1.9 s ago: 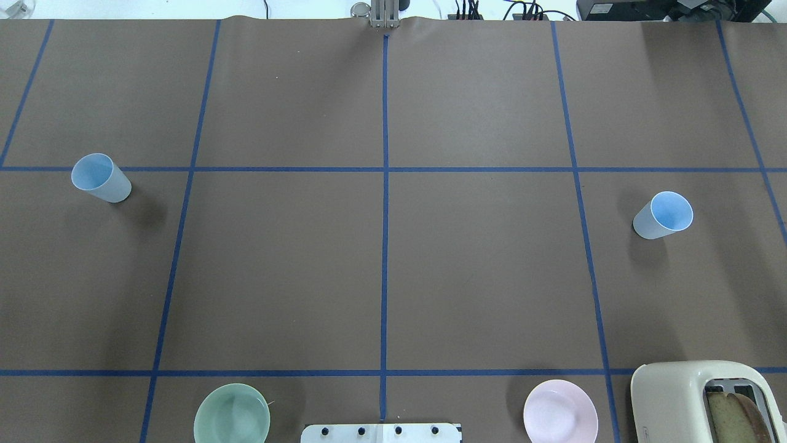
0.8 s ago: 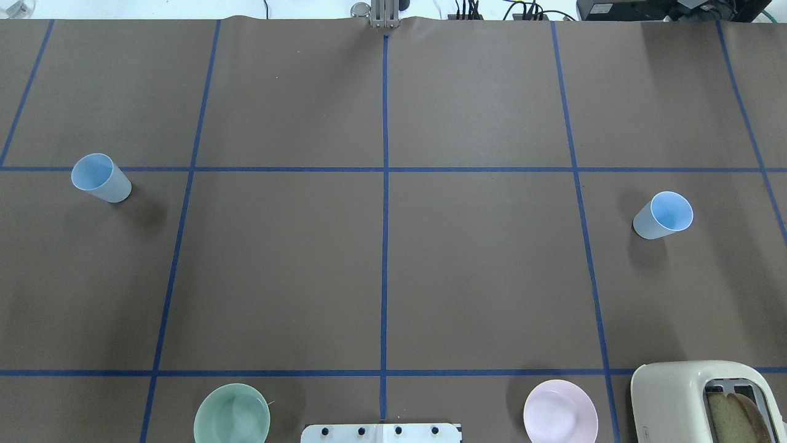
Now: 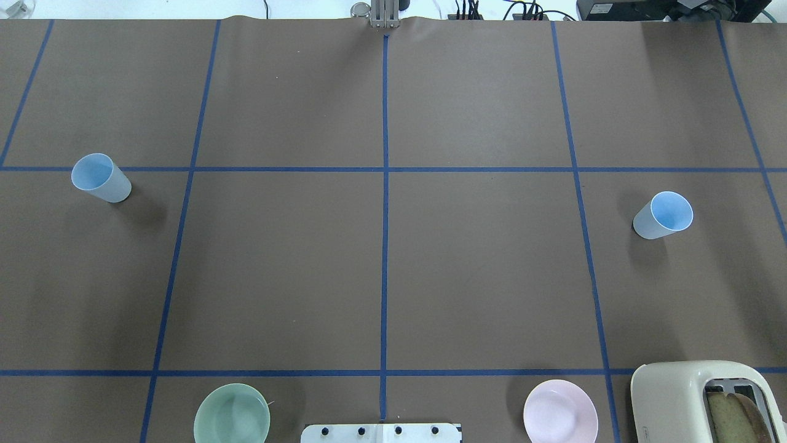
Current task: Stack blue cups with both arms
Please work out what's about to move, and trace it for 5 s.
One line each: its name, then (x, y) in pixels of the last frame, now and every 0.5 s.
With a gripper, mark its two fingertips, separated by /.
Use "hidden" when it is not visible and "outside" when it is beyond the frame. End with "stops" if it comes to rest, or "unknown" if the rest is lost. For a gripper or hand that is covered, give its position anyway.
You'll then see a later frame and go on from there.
light blue cup: (101, 178) (101, 178) (101, 178) (101, 178) (101, 178) (101, 178) (103, 178) (143, 156) (250, 175) (351, 215) (381, 222)
robot's left gripper: outside outside outside outside (24, 150)/(60, 153) (53, 164)/(85, 168) (75, 173)/(87, 175) (112, 150)/(113, 151) (239, 175)/(240, 175) (337, 213)/(339, 213) (371, 219)/(372, 219)
robot's right gripper: outside outside outside outside outside outside (782, 145)/outside (782, 146)/outside (785, 151)/outside outside outside

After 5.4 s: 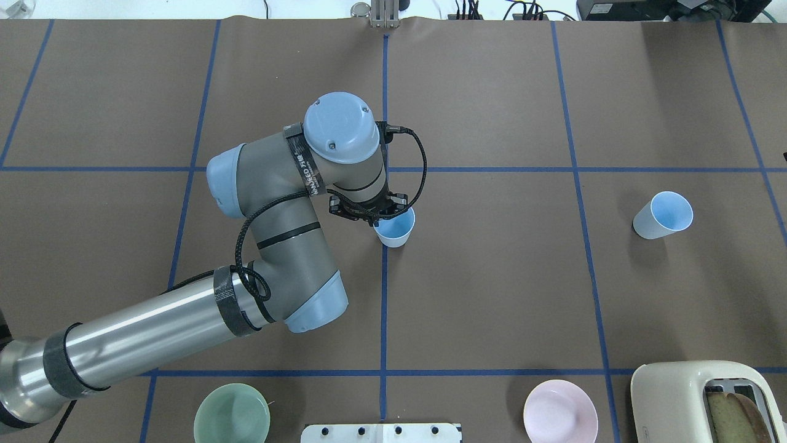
light blue cup: (663, 215) (663, 215) (663, 215) (663, 215) (663, 215) (663, 215) (663, 215) (663, 215) (664, 218) (625, 187) (557, 151)
robot's left gripper: (374, 220)/(375, 220) (366, 214)/(381, 214) (278, 161)/(327, 166) (87, 93)/(135, 108) outside outside outside outside outside outside outside
robot's right gripper: outside outside (785, 155)/outside (767, 150)/outside (712, 144)/(757, 138) (681, 163)/(727, 154) (664, 202)/(706, 189) (677, 221)/(710, 210) (684, 215)/(688, 214) (652, 186)/(653, 186) (553, 137)/(555, 137)

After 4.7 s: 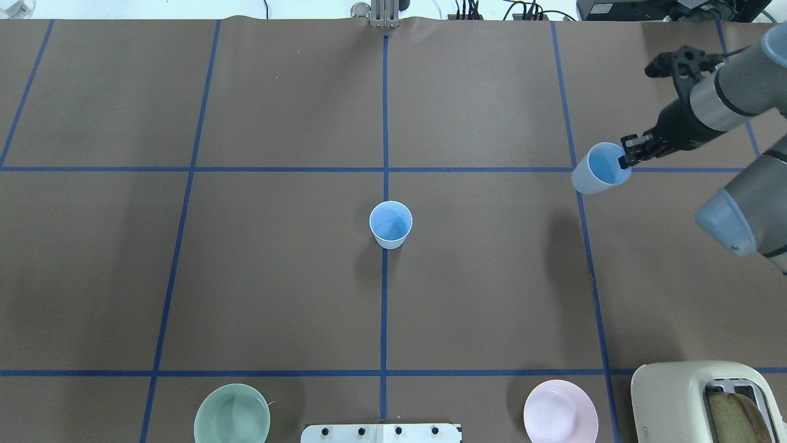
light blue cup: (601, 169) (527, 140) (471, 169) (416, 203) (390, 221) stops
robot's right gripper: (621, 163)/(622, 163) (500, 142)/(501, 143) (416, 190)/(418, 190) (411, 213)/(412, 213) (412, 219)/(414, 219) (414, 218)/(415, 218) (411, 217)/(413, 217) (398, 202)/(426, 203) (462, 129)/(513, 125) (649, 96)/(694, 80) outside

